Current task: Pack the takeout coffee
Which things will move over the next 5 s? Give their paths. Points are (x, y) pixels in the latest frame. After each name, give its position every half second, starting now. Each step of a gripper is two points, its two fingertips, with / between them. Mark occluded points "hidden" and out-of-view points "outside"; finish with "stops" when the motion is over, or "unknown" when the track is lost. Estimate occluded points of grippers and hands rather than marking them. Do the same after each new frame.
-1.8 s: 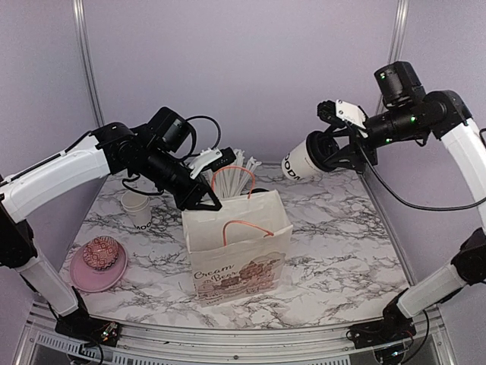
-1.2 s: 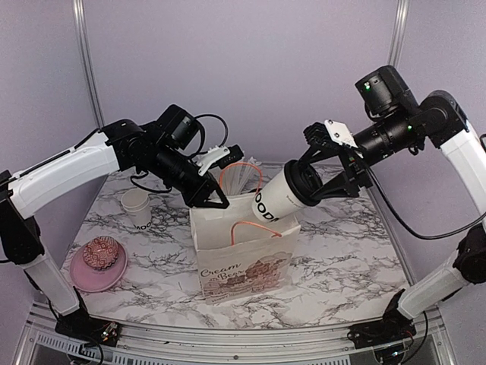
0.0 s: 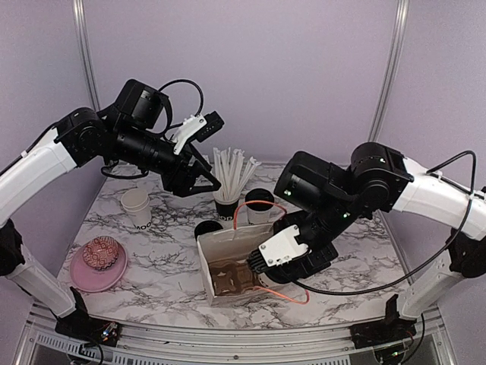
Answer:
white paper bag with orange handles: (253, 264) (266, 285) (269, 295) (270, 298) (270, 296) (270, 296) (270, 296) (270, 296) (270, 295) (270, 293) (265, 287)
white coffee cup with black lid: (276, 274) hidden (291, 294) (290, 290) (289, 286) (287, 284) (284, 282) (283, 283) (281, 284) (278, 285) (270, 283)
robot's left gripper: (210, 171)/(219, 187) (225, 207)/(235, 220) (232, 214)/(242, 225) (239, 229)/(248, 239) (243, 244)/(252, 253) (245, 250)/(253, 258) (245, 255)/(253, 262) (245, 254)/(253, 261) (245, 254)/(253, 261) (243, 252)/(251, 258) (222, 214)/(232, 221)
robot's right gripper: (292, 274)/(277, 245) (307, 290)/(291, 263) (308, 297)/(291, 270) (308, 301)/(290, 277) (300, 291)/(285, 267) (296, 290)/(282, 266) (293, 289)/(280, 265) (292, 291)/(278, 267) (291, 293)/(278, 269) (290, 294)/(276, 271) (283, 291)/(268, 268)

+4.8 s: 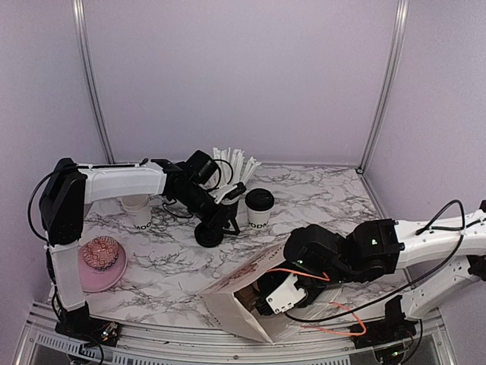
white paper bag with orange handles: (268, 290) (258, 281) (248, 272) (246, 269) (247, 266) (249, 262) (250, 257) (247, 250) (237, 242) (217, 239) (209, 240)
white coffee cup with black lid: (272, 284) (266, 281) (261, 278) (260, 278) (259, 276) (259, 274) (261, 271) hidden hidden hidden hidden
robot's left gripper: (229, 228)/(238, 234) (218, 207)/(228, 214) (215, 206)/(225, 213) (214, 203)/(224, 211) (202, 183)/(212, 193) (214, 201)/(217, 218) (230, 205)/(231, 206) (229, 199)/(230, 199) (212, 192)/(212, 192) (186, 195)/(186, 195) (182, 196)/(182, 197)
robot's right gripper: (285, 291)/(270, 267) (279, 287)/(262, 264) (272, 282)/(257, 261) (267, 281)/(255, 260) (269, 283)/(250, 252) (267, 281)/(249, 249) (262, 271)/(245, 237) (265, 238)/(247, 197) (287, 157)/(287, 125) (271, 194)/(279, 174) (257, 201)/(268, 183)

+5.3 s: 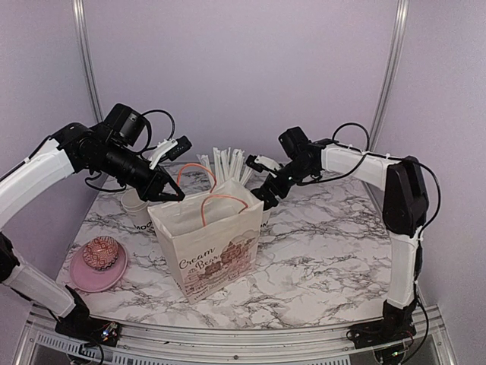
white paper bag with orange handles: (209, 240) (207, 238) (206, 237) (217, 237) (236, 235) (269, 230) (279, 222) (279, 216) stops
white coffee cup with black lid: (259, 208) (259, 208) (259, 208) (278, 196) (304, 187) (335, 203) (345, 223) (339, 246) (325, 261) (279, 279) (237, 286)
robot's left gripper: (182, 197)/(182, 198) (182, 198)/(182, 198) (184, 200)/(187, 202) (191, 203)/(191, 203) (233, 201)/(233, 201) (265, 181)/(265, 181) (276, 170)/(276, 170) (265, 165)/(275, 174) (247, 136)/(262, 148) (207, 144)/(225, 156) (160, 173)/(180, 187)
robot's right gripper: (255, 203)/(266, 187) (255, 203)/(265, 186) (256, 205)/(266, 189) (266, 198)/(275, 184) (304, 182)/(315, 166) (335, 204)/(347, 187) (343, 223)/(352, 203) (343, 250)/(345, 227) (333, 265)/(329, 240) (295, 290)/(282, 264) (232, 288)/(221, 263)

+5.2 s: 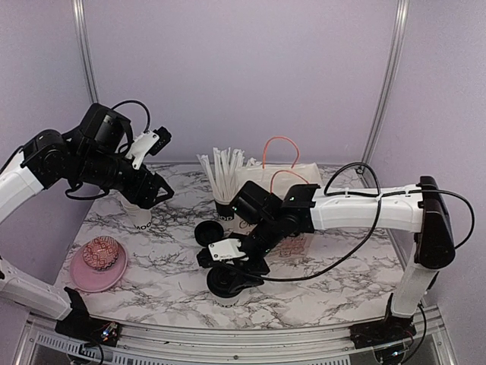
white paper bag with orange handles: (279, 214) (279, 214) (279, 214) (279, 214) (279, 214) (279, 214) (279, 214) (280, 216) (281, 220) (283, 226) (285, 234)
white coffee cup with black lid: (226, 286) (227, 287) (229, 287) (229, 287) (230, 287) (232, 281) (224, 228) (236, 180) (259, 176) (264, 206) (262, 234)
robot's left gripper: (153, 180)/(172, 194) (173, 215)/(186, 238) (210, 260)/(213, 291) (222, 262)/(224, 293) (228, 266)/(229, 293) (229, 266)/(231, 292) (206, 211)/(212, 242) (208, 132)/(226, 162) (246, 155)/(260, 185) (255, 191)/(265, 223) (260, 218)/(266, 252)
robot's right gripper: (230, 292)/(219, 265) (246, 288)/(226, 251) (296, 181)/(282, 137) (311, 145)/(312, 119) (310, 146)/(311, 121) (308, 145)/(311, 119) (296, 171)/(295, 153) (286, 157)/(286, 157) (294, 166)/(294, 166) (297, 175)/(297, 175) (309, 176)/(298, 157)

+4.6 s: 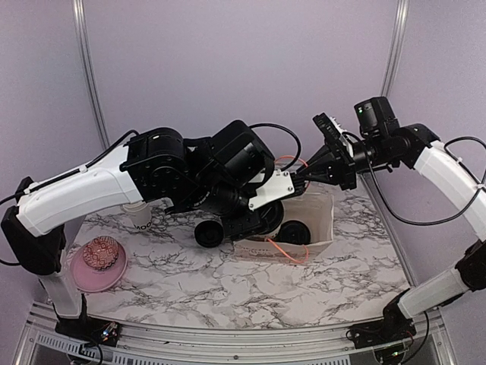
white paper bag with orange handles: (283, 228) (286, 236) (285, 235) (284, 255) (284, 265) (285, 266) (284, 271) (281, 278) (280, 280) (280, 280) (278, 276)
white coffee cup with black lid: (293, 236) (293, 243) (294, 242) (293, 252) (293, 259) (292, 261) (291, 265) (290, 268) (289, 271) stops
white coffee cup with black lid: (265, 216) (260, 240) hidden hidden hidden hidden hidden hidden hidden hidden hidden
robot's left gripper: (256, 196)/(265, 228) (258, 217)/(264, 251) (253, 222)/(257, 256) (257, 237)/(259, 272) (252, 237)/(252, 271) (253, 241)/(251, 274) (249, 254)/(245, 287) (251, 258)/(246, 290) (251, 261)/(244, 291) (252, 258)/(245, 287) (250, 257)/(243, 286)
robot's right gripper: (298, 176)/(298, 175) (318, 156)/(307, 138) (288, 170)/(290, 164) (280, 201)/(285, 197) (270, 219)/(274, 215) (265, 238)/(267, 236) (263, 247)/(263, 244) (263, 244)/(263, 240) (263, 247)/(263, 243) (260, 249)/(259, 245) (258, 251)/(257, 247)

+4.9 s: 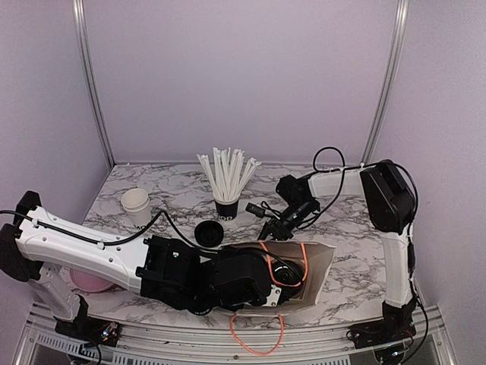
white paper bag with orange handles: (279, 277) (275, 275) (268, 265) (266, 259) (266, 267) (269, 272) stops
white coffee cup with black lid: (286, 273) (284, 275) (281, 271) (283, 271) (283, 282) (285, 287) (286, 287) (283, 284) stops
robot's left gripper: (250, 256)/(243, 285) (248, 259)/(242, 289) (242, 258)/(238, 288) (247, 253)/(245, 282) (247, 264)/(248, 293) (249, 270)/(250, 298) (250, 269)/(252, 297) (249, 268)/(252, 296) (248, 256)/(254, 290) (249, 232)/(257, 268) (244, 181)/(256, 218)
robot's right gripper: (258, 251)/(257, 247) (258, 251)/(257, 247) (260, 252)/(259, 248) (279, 218)/(279, 212) (282, 229)/(282, 223) (282, 230)/(281, 224) (283, 230)/(282, 223) (284, 227)/(283, 220) (285, 226)/(284, 219) (286, 220)/(284, 213) (288, 214)/(286, 206)

